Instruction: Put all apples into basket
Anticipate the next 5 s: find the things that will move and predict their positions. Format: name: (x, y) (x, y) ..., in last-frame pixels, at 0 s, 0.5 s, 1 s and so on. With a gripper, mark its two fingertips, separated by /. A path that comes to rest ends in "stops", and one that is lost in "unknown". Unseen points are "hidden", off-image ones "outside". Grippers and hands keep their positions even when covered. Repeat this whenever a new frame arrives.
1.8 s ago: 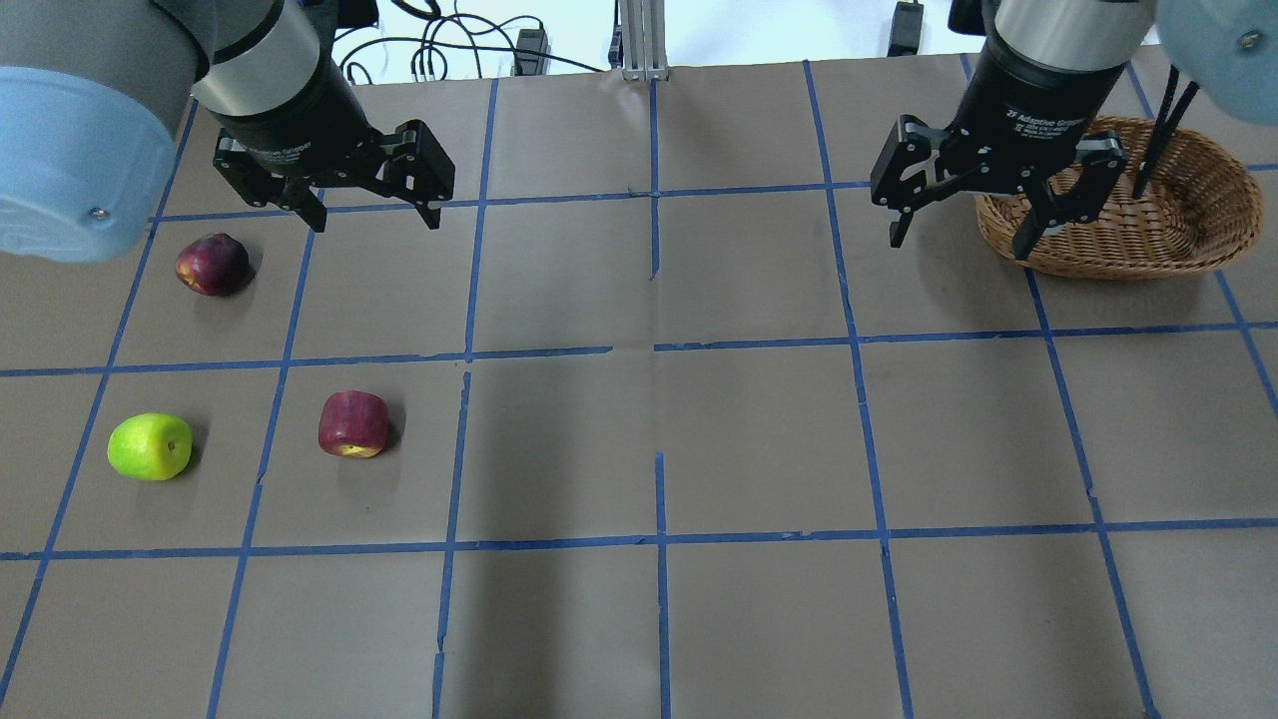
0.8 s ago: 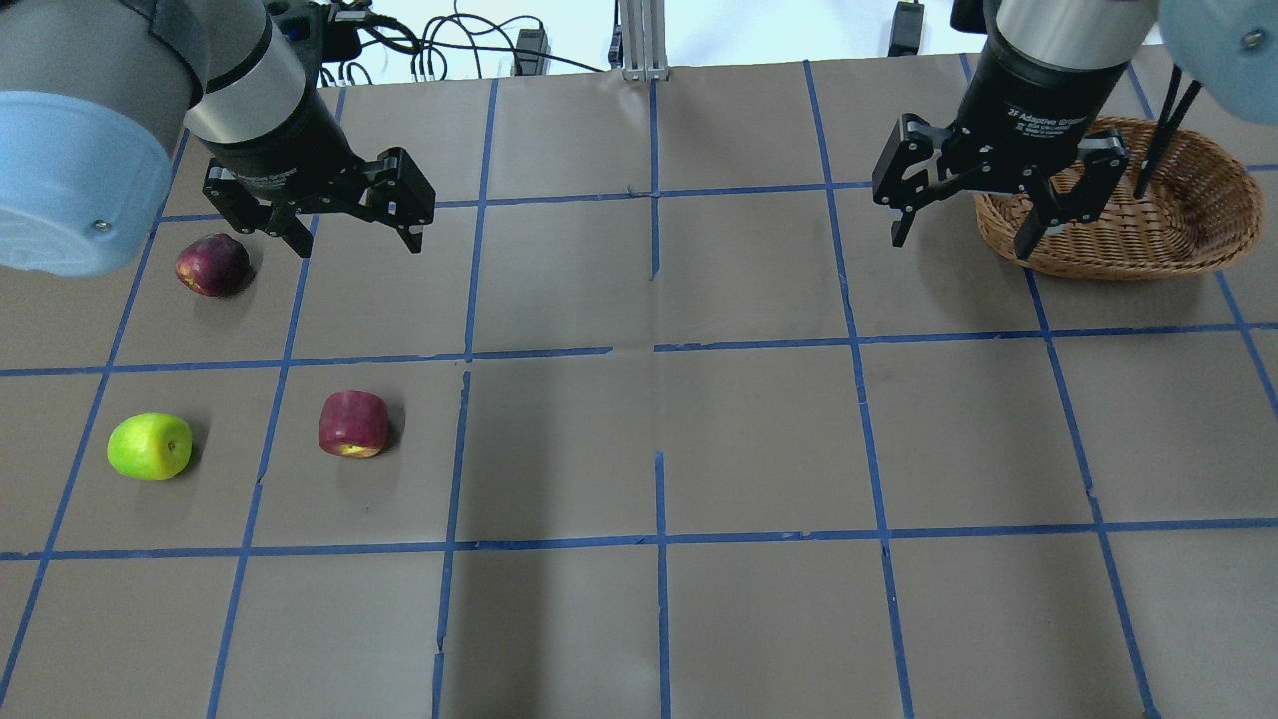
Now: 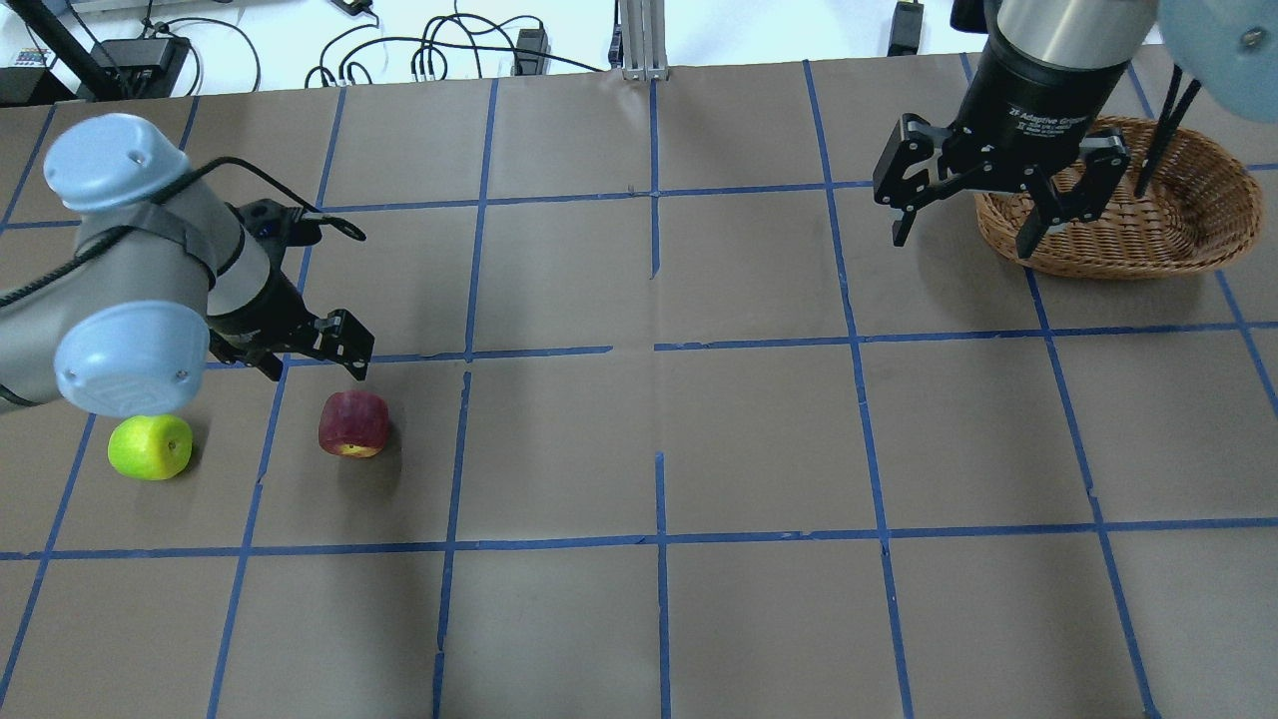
red apple with yellow end: (353, 423) (353, 423) (413, 380) (479, 331) (587, 316) (636, 328) (661, 336) stops
robot's left gripper: (302, 397)/(375, 395) (327, 428)/(396, 426) (334, 425)/(394, 423) (390, 352)/(446, 342) (568, 326)/(619, 301) (629, 361)/(680, 336) (597, 318)/(661, 283) (423, 304)/(499, 288) (187, 345)/(258, 350) (81, 398)/(146, 408) (93, 436)/(156, 446)
robot's right gripper: (901, 239)/(1015, 250) (901, 238)/(1014, 249) (901, 236)/(1014, 246) (900, 229)/(1013, 240) (900, 230)/(1013, 241) (906, 236)/(1019, 242) (905, 245)/(1017, 249) (881, 244)/(985, 248) (778, 268)/(871, 265) (675, 312)/(754, 299) (635, 334)/(706, 318)

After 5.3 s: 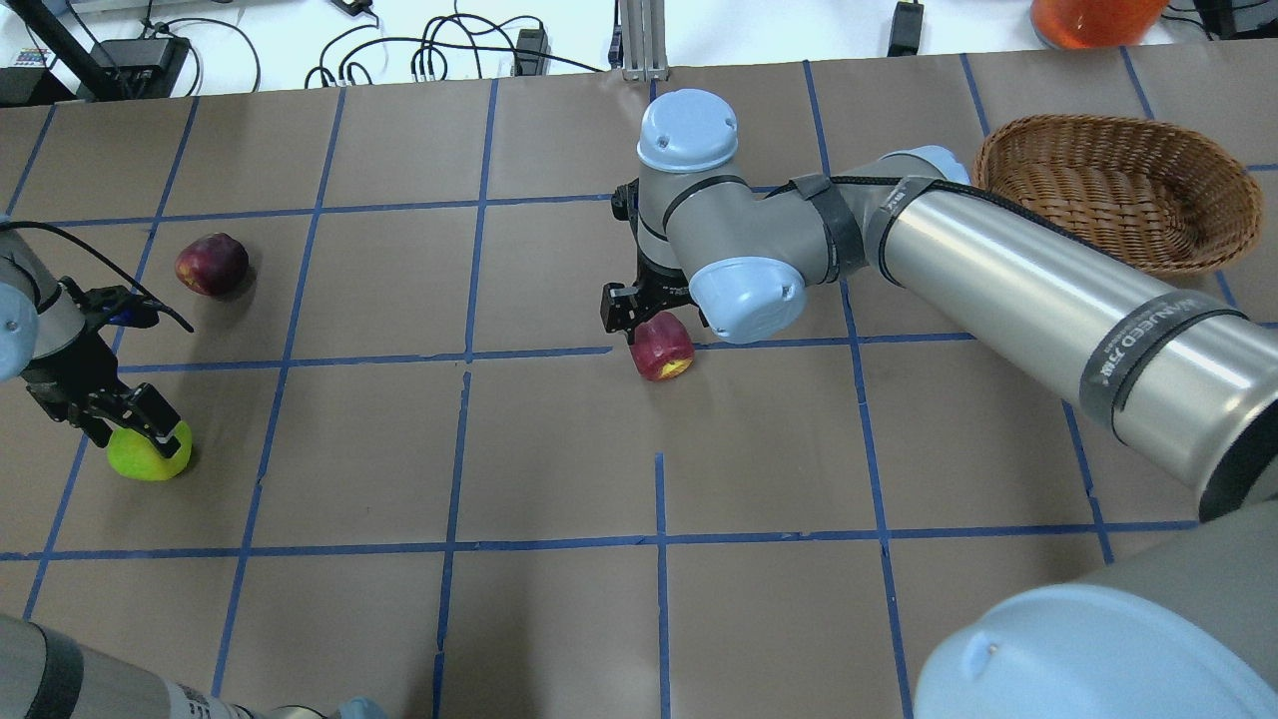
red apple with yellow end: (661, 346) (663, 347) (665, 347) (667, 346) (735, 280) (916, 202) (1088, 175) (1170, 190) (1190, 196) stops
green apple: (150, 445) (150, 444) (154, 433) (225, 365) (378, 335) (542, 335) (634, 340) (650, 336) (659, 330) stops
robot's left gripper: (110, 443)/(171, 452) (121, 439)/(181, 448) (136, 426)/(181, 432) (199, 355)/(251, 354) (342, 332)/(398, 322) (543, 333)/(598, 317) (624, 355)/(676, 342) (593, 327)/(656, 307) (455, 250)/(525, 217) (266, 233)/(337, 228) (178, 224)/(231, 250)
robot's right gripper: (634, 338)/(703, 322) (636, 351)/(703, 336) (634, 358)/(702, 343) (635, 359)/(698, 345) (668, 305)/(726, 296) (902, 179)/(968, 181) (1093, 178)/(1158, 174) (1155, 200)/(1217, 188) (1162, 193)/(1235, 180) (1073, 157)/(1151, 140) (830, 188)/(907, 168)

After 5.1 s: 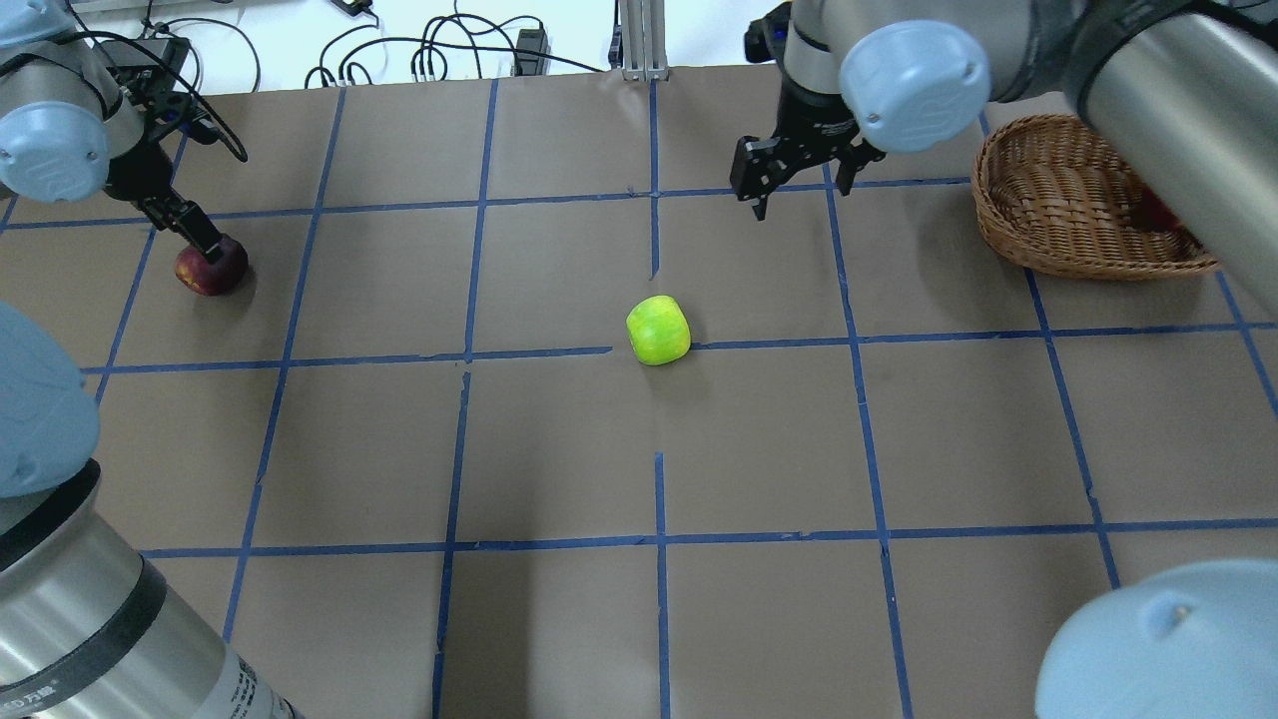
green apple: (659, 330) (659, 330) (659, 330) (659, 330) (699, 304) (801, 238) (975, 196) (1112, 197) (1132, 213) (1137, 226) (1142, 232)
dark red apple: (214, 264) (214, 264) (214, 265) (235, 273) (322, 286) (475, 303) (600, 327) (665, 348) stops
robot's left gripper: (168, 227)/(216, 256) (180, 245)/(222, 274) (198, 264)/(236, 288) (206, 272)/(243, 290) (297, 295)/(344, 294) (442, 322)/(497, 309) (610, 346)/(666, 330) (621, 346)/(690, 325) (535, 317)/(614, 293) (413, 300)/(508, 293) (332, 294)/(436, 293)
robot's right gripper: (769, 211)/(845, 190) (654, 304)/(725, 278) (626, 332)/(695, 313) (624, 334)/(690, 315) (639, 331)/(692, 315) (731, 253)/(786, 241) (1002, 183)/(1065, 178) (1095, 197)/(1153, 191) (1106, 208)/(1162, 201) (1119, 197)/(1192, 184) (1021, 146)/(1101, 134)

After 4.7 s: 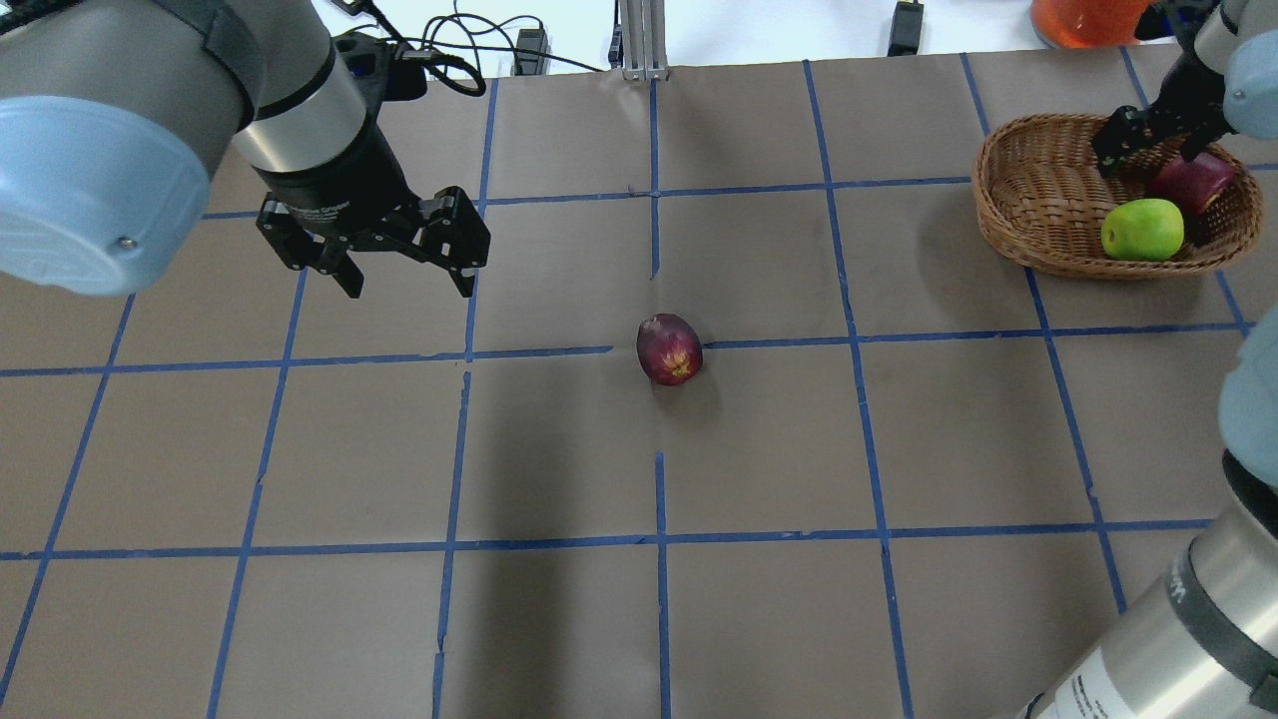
dark red apple: (669, 350) (669, 350) (669, 350) (669, 350) (669, 350) (671, 351) (671, 337) (780, 267) (901, 191) (1054, 182) (1070, 199)
robot's left gripper: (368, 291)/(468, 289) (322, 295)/(428, 294) (286, 290)/(390, 281) (250, 281)/(353, 265) (248, 275)/(349, 259) (242, 254)/(342, 236) (216, 231)/(323, 213) (214, 215)/(321, 197) (203, 201)/(312, 183) (216, 196)/(326, 182) (267, 211)/(377, 206)
robot's right gripper: (1106, 170)/(1183, 156) (910, 162)/(990, 154) (749, 236)/(825, 232) (678, 304)/(749, 300) (638, 325)/(708, 326) (640, 350)/(707, 351) (638, 346)/(695, 346) (704, 248)/(766, 253) (930, 167)/(998, 167) (1039, 184)/(1103, 179) (1038, 199)/(1100, 194)

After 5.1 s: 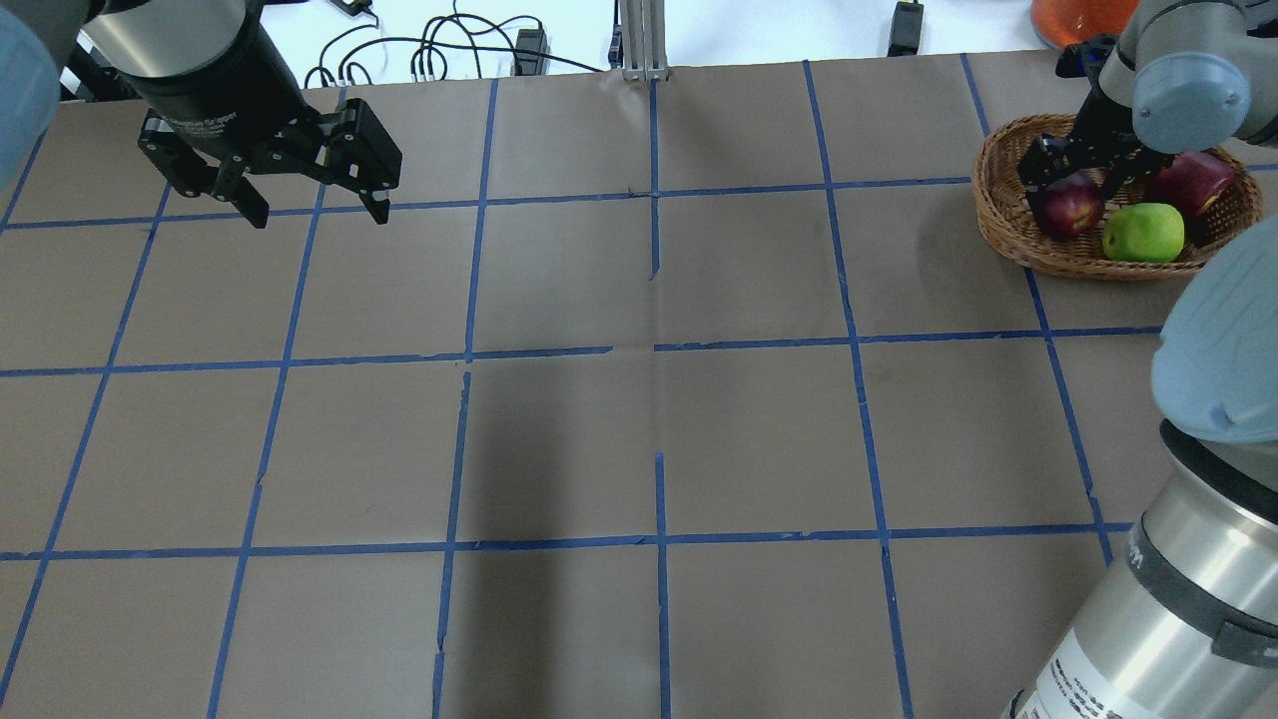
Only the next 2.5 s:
robot's left gripper: (270, 219)/(380, 214) (272, 238)/(382, 234) (279, 241)/(388, 236) (264, 238)/(373, 235) (267, 243)/(372, 246) (268, 252)/(372, 253)
robot's right gripper: (1037, 198)/(1103, 193) (1043, 183)/(1119, 177) (1001, 162)/(1099, 166) (901, 185)/(1015, 195) (876, 254)/(987, 263) (901, 259)/(1013, 271)

